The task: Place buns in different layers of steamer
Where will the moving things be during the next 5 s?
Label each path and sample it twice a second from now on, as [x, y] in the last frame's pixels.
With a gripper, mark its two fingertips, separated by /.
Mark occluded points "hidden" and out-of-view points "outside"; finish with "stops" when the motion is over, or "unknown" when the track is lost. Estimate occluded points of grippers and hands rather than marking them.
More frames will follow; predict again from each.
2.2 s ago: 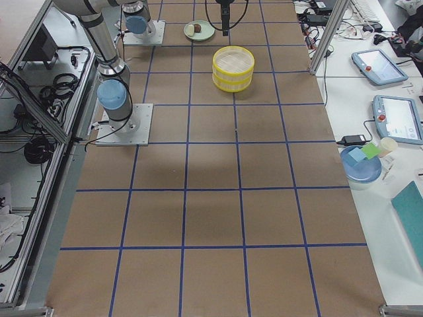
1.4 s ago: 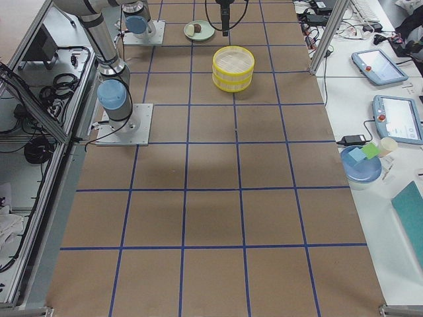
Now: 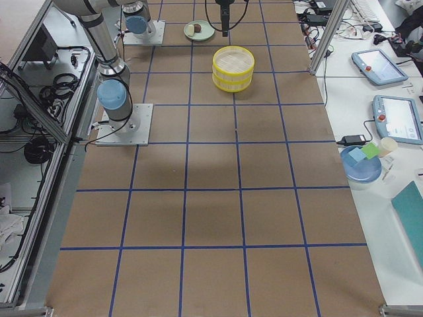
robot's left gripper: outside outside/[209, 2] [200, 4]/[202, 11] [198, 8]/[199, 16] [196, 10]/[198, 17] [195, 14]/[197, 21] [196, 18]/[198, 25] [197, 23]/[199, 30] [197, 24]/[199, 31] [194, 24]/[196, 31] [193, 24]/[195, 31]

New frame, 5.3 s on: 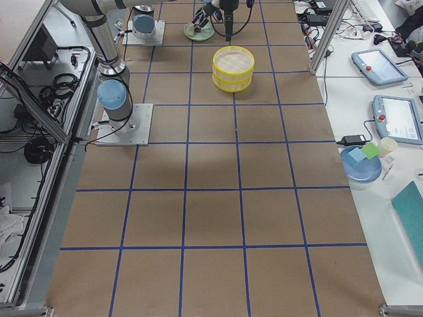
white bun: [190, 30] [190, 30] [191, 30] hidden hidden [206, 13] hidden hidden hidden hidden hidden
yellow upper steamer layer: [233, 63] [233, 63] [233, 63] [233, 63] [233, 63] [233, 63] [234, 62] [234, 59] [235, 67] [235, 78] [235, 85]
robot's left gripper: [193, 25]/[195, 31] [192, 25]/[194, 31] [192, 28]/[193, 29] [195, 27]/[195, 28] [201, 19]/[201, 19] [205, 12]/[205, 12] [209, 7]/[209, 8] [209, 5]/[210, 6] [216, 10]/[216, 10] [224, 19]/[224, 19] [234, 33]/[234, 33]
robot's right gripper: [228, 29]/[229, 41] [228, 29]/[229, 41] [233, 38]/[234, 50] [240, 60]/[240, 72] [239, 68]/[240, 79] [238, 73]/[238, 79] [238, 74]/[238, 76] [237, 69]/[237, 70] [238, 79]/[239, 81] [242, 93]/[242, 94] [242, 94]/[242, 96]

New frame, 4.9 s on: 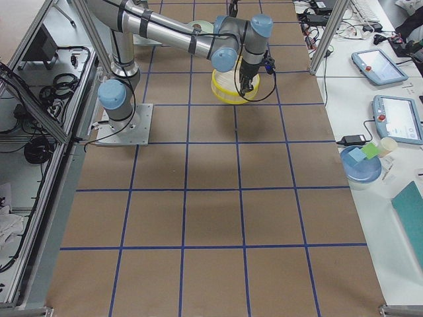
yellow upper steamer layer: [235, 85] [235, 85] [235, 85] [236, 81] [236, 72] [237, 63] stops
robot's left gripper: [231, 29]/[231, 29] [238, 42]/[238, 42] [239, 54]/[239, 54] [243, 57]/[244, 57] [239, 40]/[242, 43] [230, 19]/[232, 26] [220, 7]/[220, 15] [205, 7]/[205, 14] [199, 12]/[199, 19] [198, 19]/[198, 26] [197, 22]/[197, 29]
robot's right gripper: [242, 94]/[242, 96] [242, 94]/[242, 96] [242, 94]/[242, 95] [242, 94]/[242, 95] [241, 88]/[241, 89] [238, 74]/[238, 75] [239, 69]/[238, 70] [238, 71]/[238, 72] [238, 73]/[238, 74] stops

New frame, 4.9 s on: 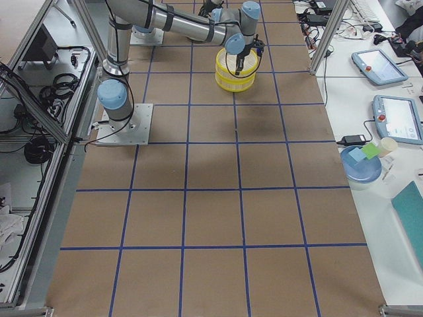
brown bun: hidden hidden hidden hidden [209, 23] [221, 23] [229, 29] [233, 37] [234, 47] [235, 57] [234, 59]
robot's left gripper: [197, 21]/[197, 28] [198, 24]/[198, 31] [198, 25]/[198, 31] [199, 28]/[199, 29] [211, 22]/[211, 23] [222, 21]/[222, 22] [230, 27]/[230, 28] [235, 33]/[236, 33] [235, 41]/[235, 41] [232, 44]/[235, 44] [232, 34]/[238, 36]
robot's right gripper: [237, 74]/[237, 75] [237, 74]/[237, 77] [240, 63]/[240, 73] [230, 36]/[229, 48] [217, 23]/[216, 36] [219, 21]/[218, 34] stops

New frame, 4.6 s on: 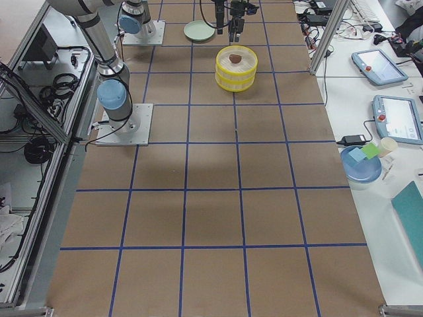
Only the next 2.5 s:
robot's left gripper: [232, 43]/[236, 43] [233, 31]/[238, 34] [230, 7]/[232, 15] outside outside outside

